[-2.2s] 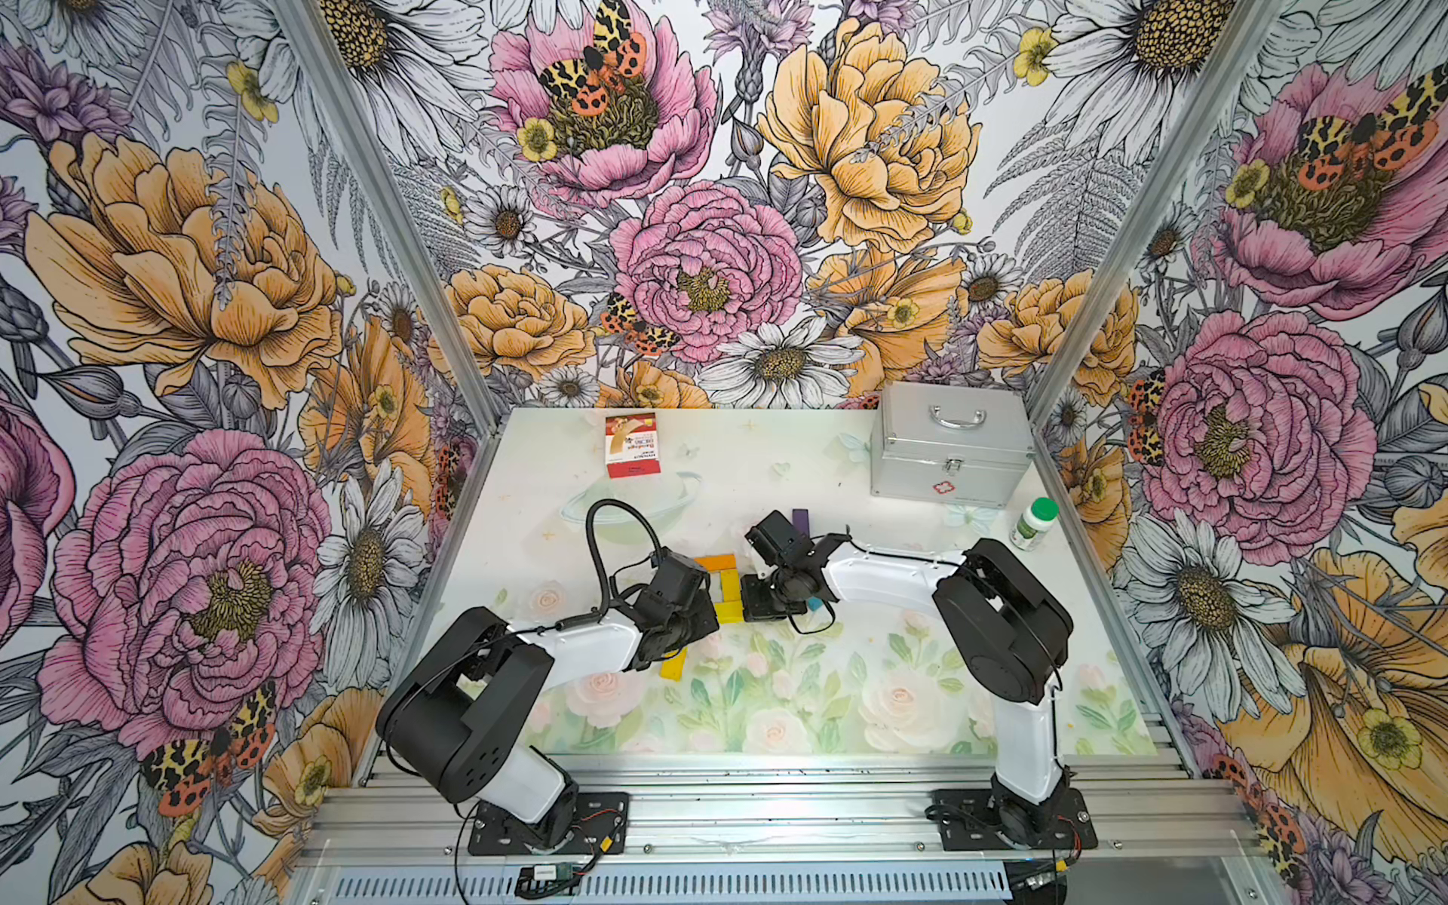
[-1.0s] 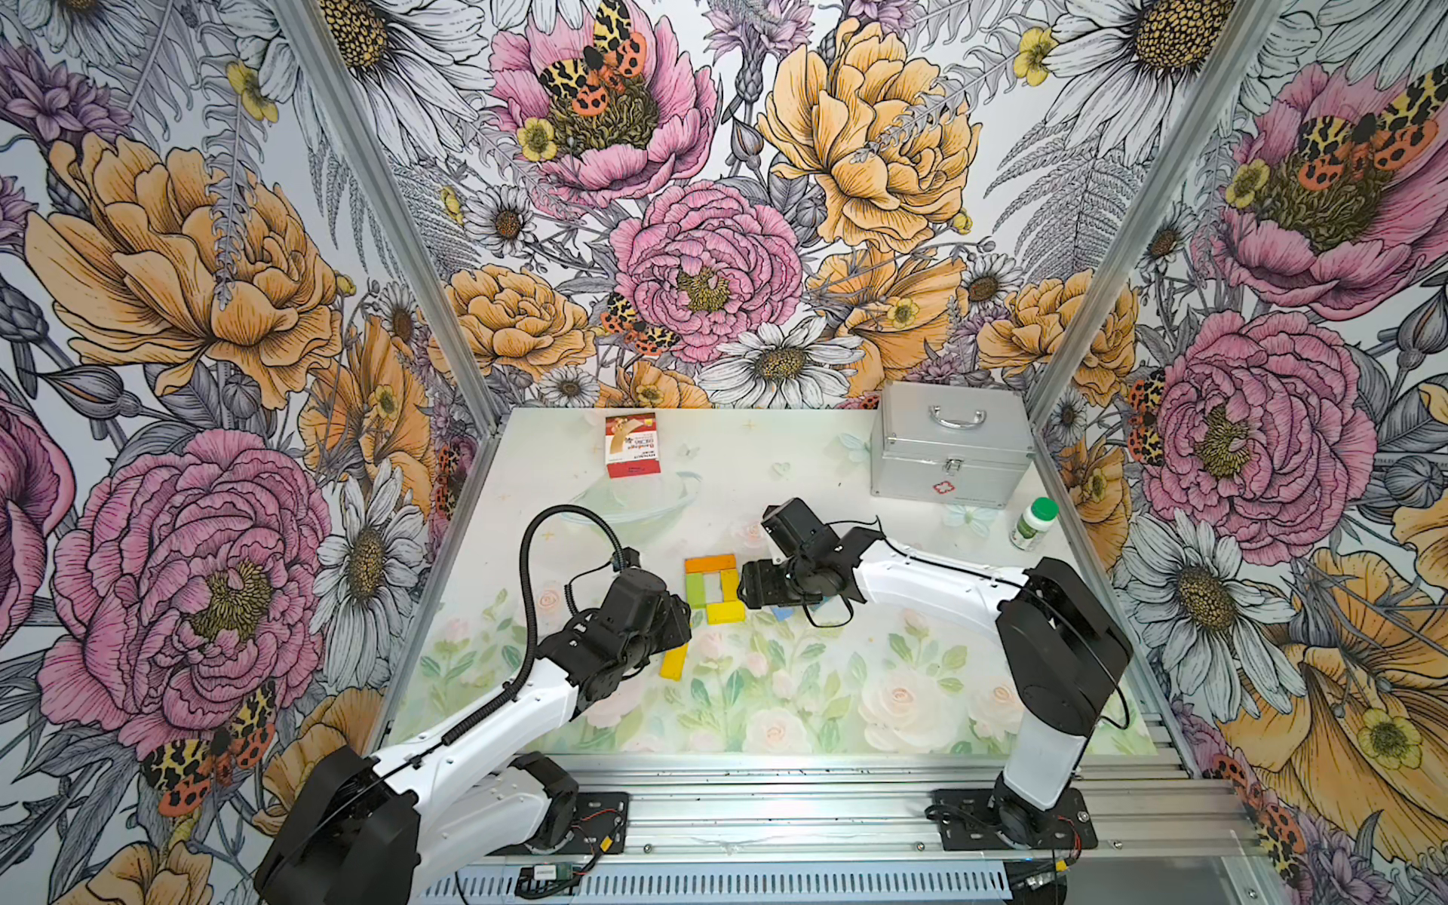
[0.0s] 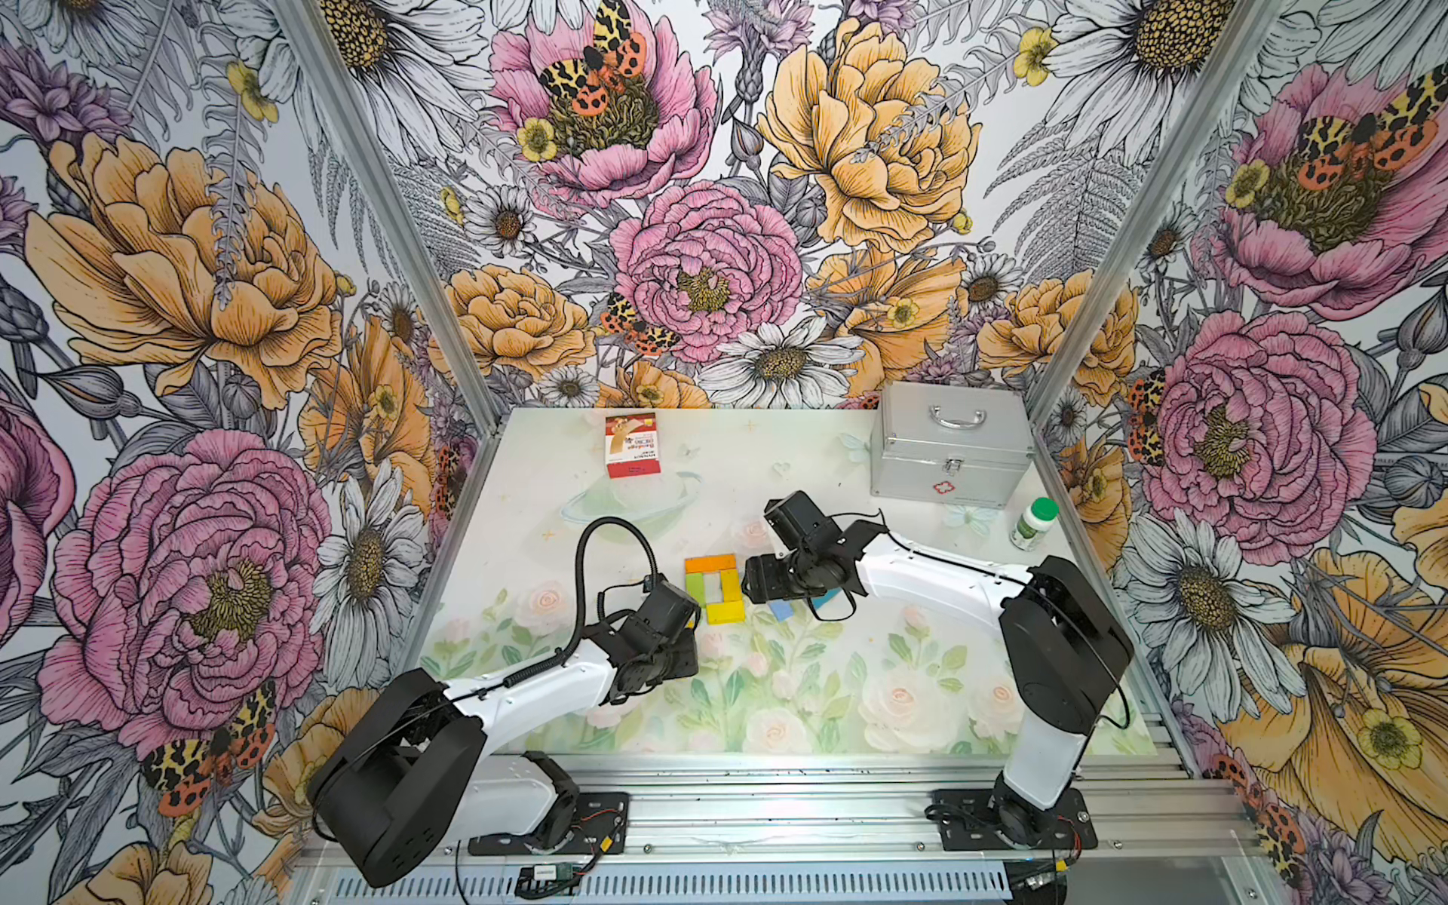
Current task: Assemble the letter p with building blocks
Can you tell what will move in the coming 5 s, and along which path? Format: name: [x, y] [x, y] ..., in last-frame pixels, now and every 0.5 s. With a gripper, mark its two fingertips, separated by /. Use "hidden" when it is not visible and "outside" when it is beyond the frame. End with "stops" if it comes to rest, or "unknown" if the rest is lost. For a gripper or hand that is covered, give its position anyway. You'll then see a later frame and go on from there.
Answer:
right gripper: [744, 572]/[747, 597] [761, 574]/[764, 601] [775, 572]/[777, 599] [781, 568]/[783, 595] [781, 568]/[783, 595] [781, 570]/[783, 598] [762, 591]/[764, 618] [726, 624]/[730, 653] [713, 636]/[719, 667] [706, 641]/[712, 672] [701, 645]/[706, 676]

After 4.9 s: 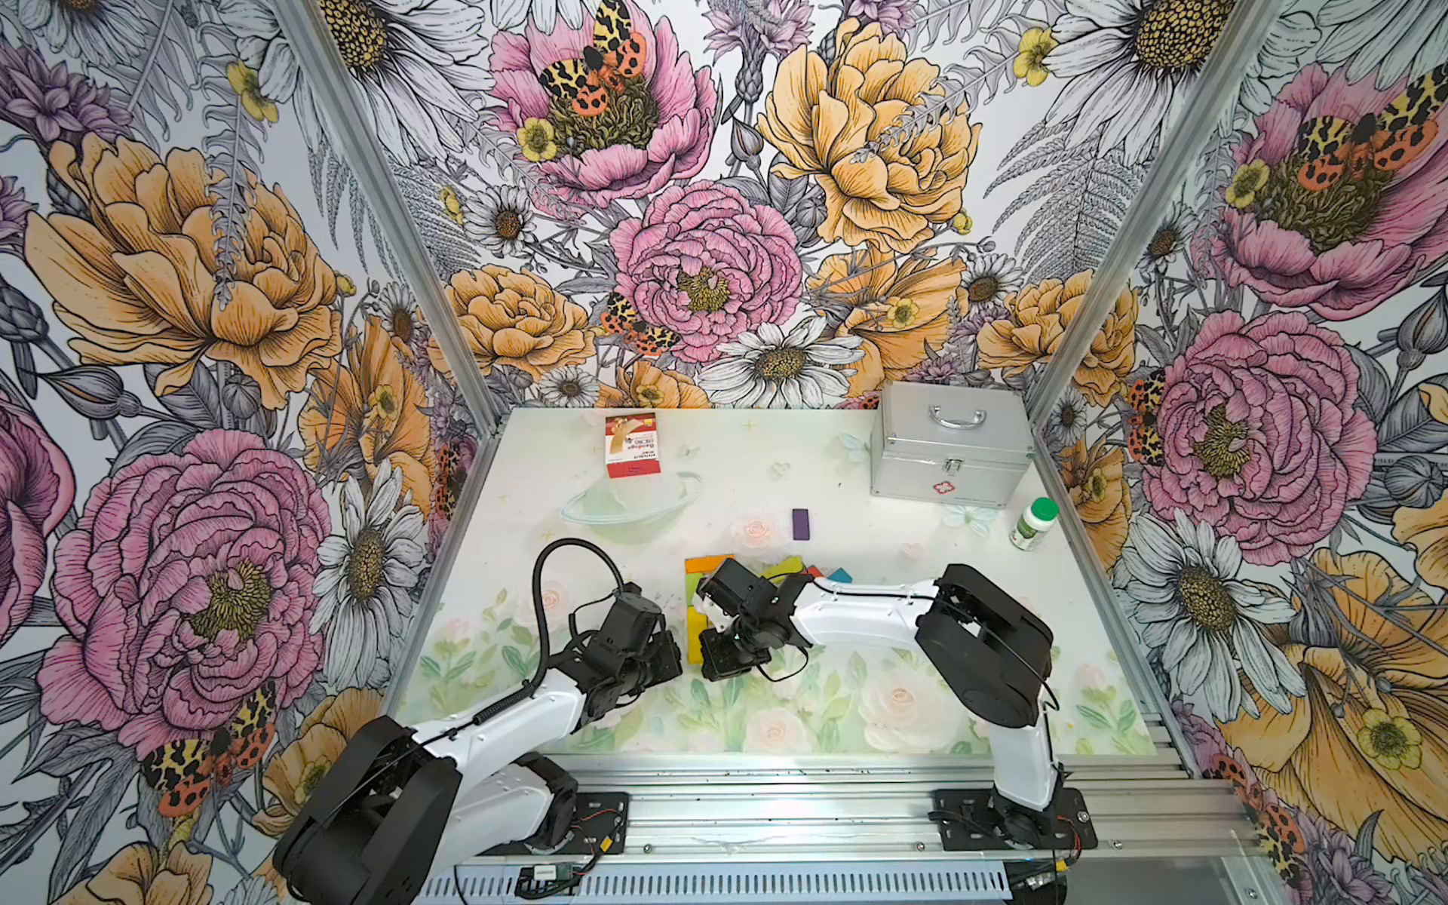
left gripper: [677, 649]/[681, 674] [677, 649]/[681, 674] [677, 649]/[681, 674] [677, 649]/[681, 674] [684, 637]/[679, 662] [696, 611]/[691, 636] [704, 603]/[697, 628] [703, 606]/[697, 631] [699, 604]/[694, 629] stops
right gripper: [701, 645]/[706, 676] [701, 645]/[706, 676] [699, 643]/[706, 674] [701, 640]/[706, 672] [716, 615]/[719, 644] [761, 529]/[766, 558] [770, 524]/[777, 553] [752, 558]/[764, 588] stops

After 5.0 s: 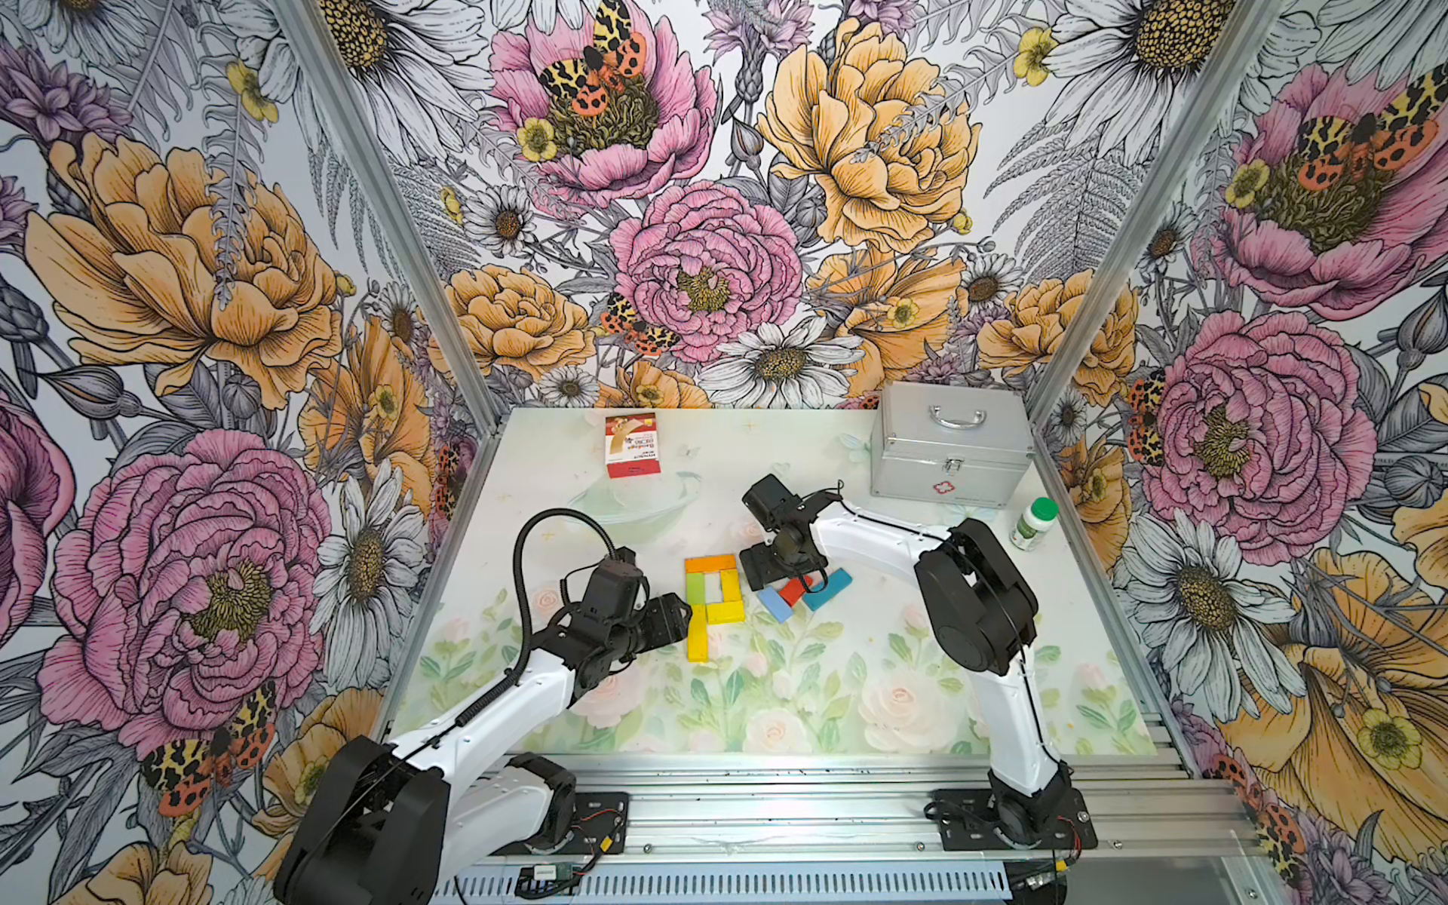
left gripper: [690, 609]/[685, 633] [693, 609]/[688, 634] [715, 610]/[707, 635] [726, 604]/[717, 629] [726, 604]/[717, 629] [727, 603]/[720, 628] [731, 594]/[723, 619] [721, 589]/[712, 613] [714, 589]/[707, 614] [706, 591]/[700, 615] [702, 589]/[695, 614]
right gripper: [742, 561]/[753, 591] [757, 556]/[766, 586] [802, 528]/[810, 560] [854, 550]/[856, 580] [860, 551]/[862, 583] [856, 541]/[858, 572] [845, 505]/[845, 534] [811, 487]/[811, 514] [787, 497]/[785, 524] [781, 508]/[779, 533] [776, 509]/[776, 533]

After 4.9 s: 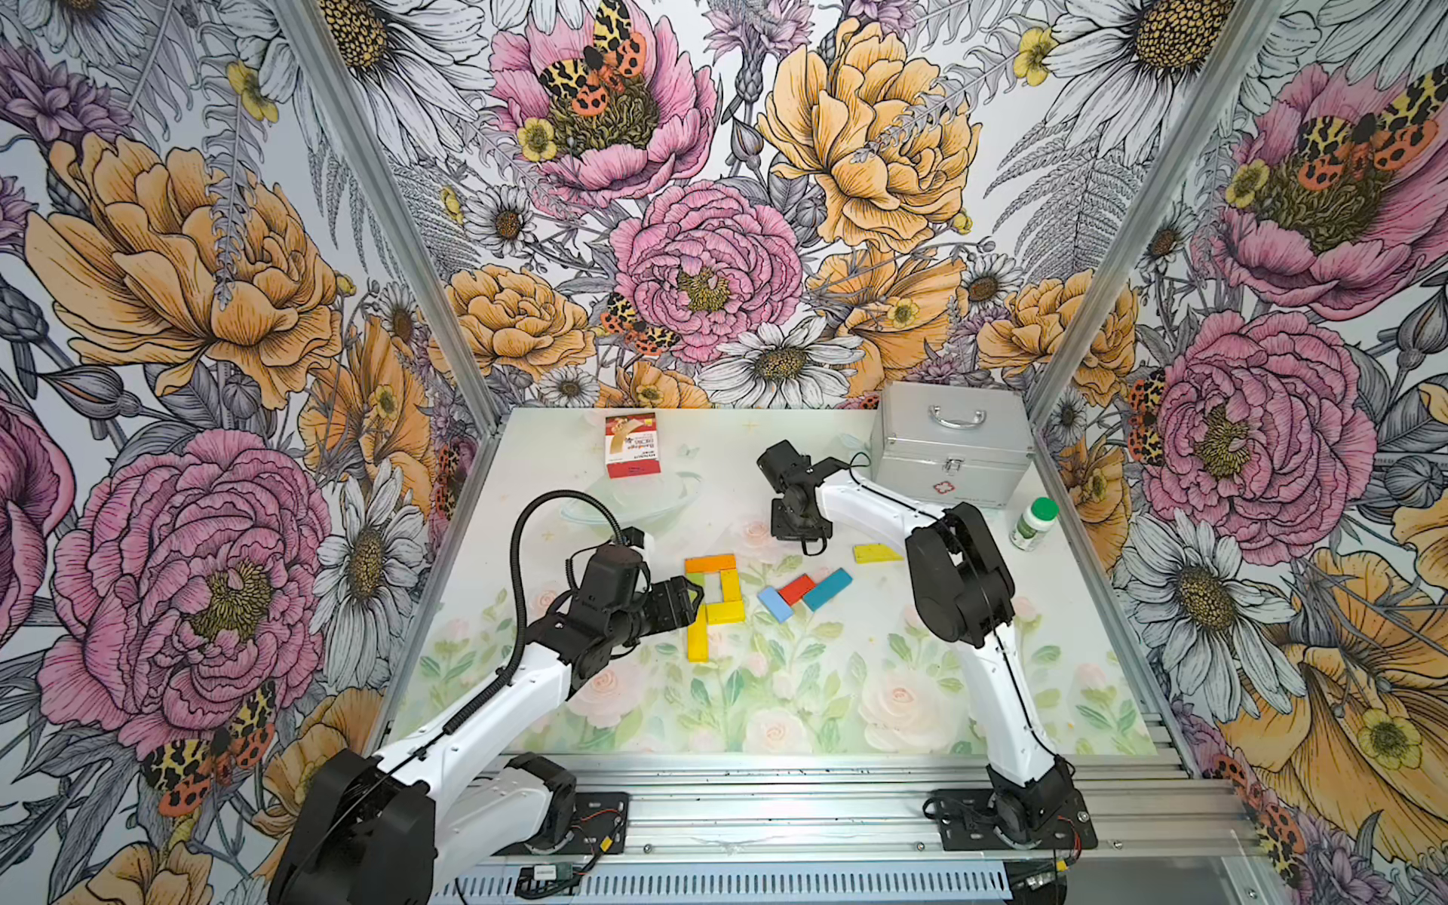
left gripper: [699, 591]/[692, 615] [713, 581]/[706, 606] [726, 585]/[717, 610] [724, 597]/[715, 621] [737, 597]/[730, 622] [746, 593]/[739, 618] [781, 585]/[773, 610] [810, 579]/[801, 604] [823, 577]/[814, 602] [838, 581]/[831, 607] [850, 582]/[843, 609]
right gripper: [774, 511]/[774, 536] [785, 498]/[785, 523] [870, 551]/[870, 578] [879, 573]/[882, 600] [878, 581]/[880, 608] [880, 569]/[882, 594] [888, 553]/[889, 580] stops

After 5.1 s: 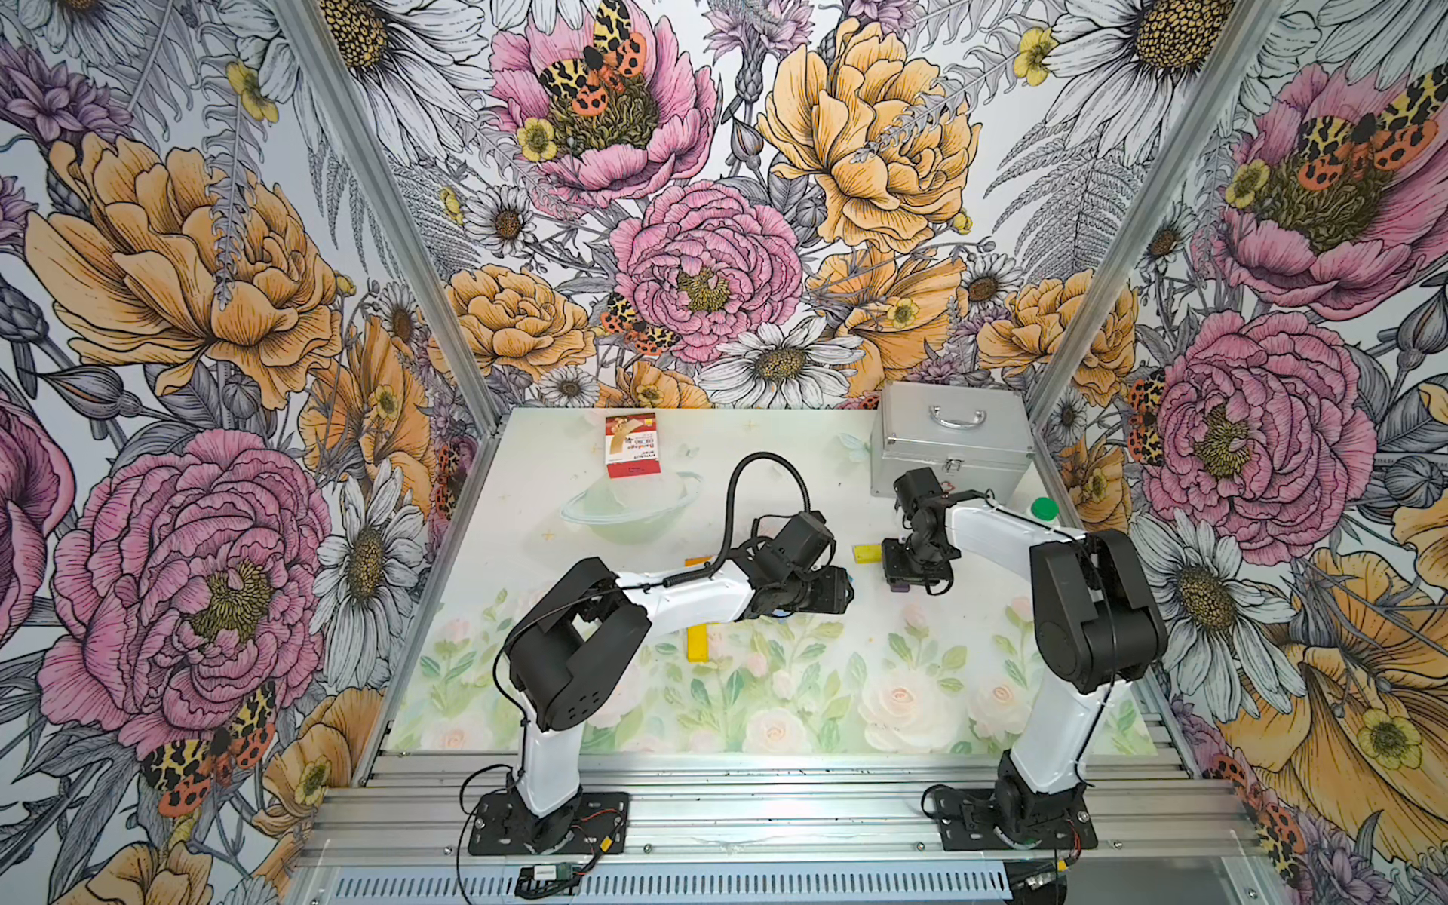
left gripper: [851, 581]/[844, 609] [853, 566]/[844, 586] [848, 550]/[844, 568] [834, 542]/[836, 562] [837, 541]/[839, 559] [835, 540]/[838, 558] [822, 536]/[821, 557] [794, 535]/[787, 558] [751, 538]/[744, 562] [740, 540]/[733, 565] [740, 542]/[733, 567]
right gripper: [885, 554]/[887, 581] [894, 525]/[894, 552] [907, 520]/[905, 548] [906, 521]/[902, 548] [903, 524]/[900, 550] [906, 525]/[903, 551] [880, 524]/[878, 550] [831, 531]/[830, 556] [793, 557]/[796, 581] [781, 567]/[787, 593] [779, 572]/[786, 599]

